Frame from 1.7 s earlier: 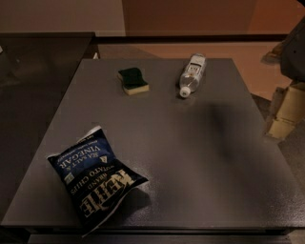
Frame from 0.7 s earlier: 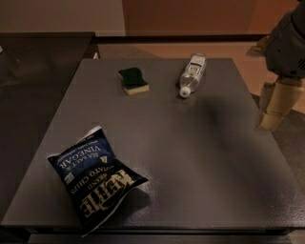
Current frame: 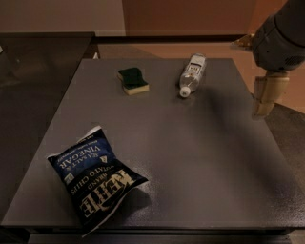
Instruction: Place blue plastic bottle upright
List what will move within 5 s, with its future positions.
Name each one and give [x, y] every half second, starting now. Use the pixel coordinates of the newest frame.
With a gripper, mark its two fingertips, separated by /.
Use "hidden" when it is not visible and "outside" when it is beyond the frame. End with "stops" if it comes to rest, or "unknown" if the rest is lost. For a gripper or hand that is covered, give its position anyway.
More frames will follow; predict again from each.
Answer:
robot gripper: [231, 46]/[256, 118] [216, 43]/[251, 106] [202, 43]/[245, 96] [188, 46]/[238, 89] [177, 52]/[233, 83] [175, 60]/[232, 84] [173, 69]/[231, 85] [171, 76]/[229, 87] [172, 81]/[219, 90] [177, 81]/[207, 87] [179, 76]/[203, 84]

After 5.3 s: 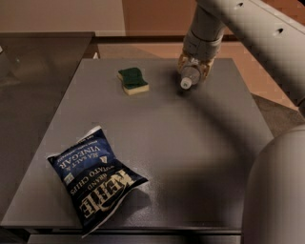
clear plastic water bottle: [194, 69] [195, 67] [196, 65] [195, 61] [190, 54] [191, 51] [193, 48] [195, 51] [196, 55] [195, 59] [194, 62]
robot gripper: [179, 72]/[202, 81] [178, 69]/[197, 79] [178, 65]/[193, 77] [176, 59]/[187, 72] [174, 48]/[180, 61] [177, 40]/[180, 53] [182, 36]/[183, 50] [186, 39]/[186, 52] [190, 43]/[189, 55] [190, 47]/[189, 58] [190, 49]/[188, 61]

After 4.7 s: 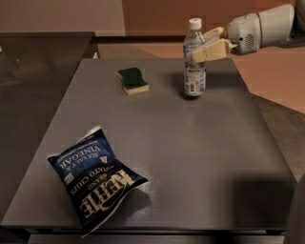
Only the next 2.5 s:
clear plastic water bottle: [194, 60] [193, 63] [192, 66] stops
robot gripper: [190, 48]/[189, 59] [191, 50]/[188, 61] [190, 53]/[188, 64] [190, 54]/[189, 69] [191, 50]/[193, 75] [192, 48]/[195, 79]

